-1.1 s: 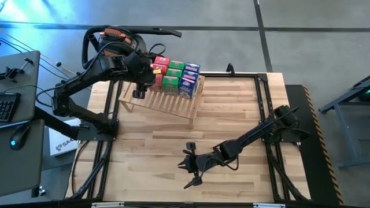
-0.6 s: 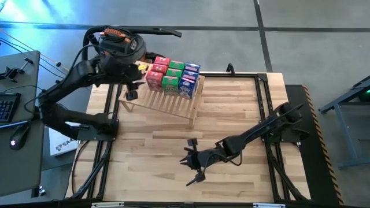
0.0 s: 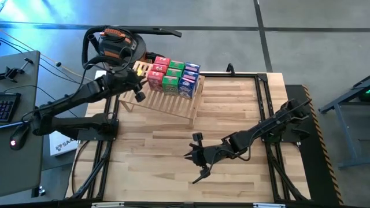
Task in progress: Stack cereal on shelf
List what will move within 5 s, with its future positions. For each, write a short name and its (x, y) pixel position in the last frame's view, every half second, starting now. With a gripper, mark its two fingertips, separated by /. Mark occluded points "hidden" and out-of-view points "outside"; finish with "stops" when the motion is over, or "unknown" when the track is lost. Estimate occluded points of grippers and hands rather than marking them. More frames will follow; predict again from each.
robot's left gripper: (146, 78)/(147, 80) (144, 84)/(145, 86) (144, 93)/(144, 94) (152, 103)/(152, 103) (153, 109)/(153, 109) (149, 112)/(149, 112) (145, 108)/(145, 108) stops
robot's right gripper: (185, 157)/(184, 156) (188, 154)/(188, 154) (205, 132)/(205, 132) (223, 117)/(223, 117) (230, 113)/(230, 113) (233, 107)/(233, 107) stops

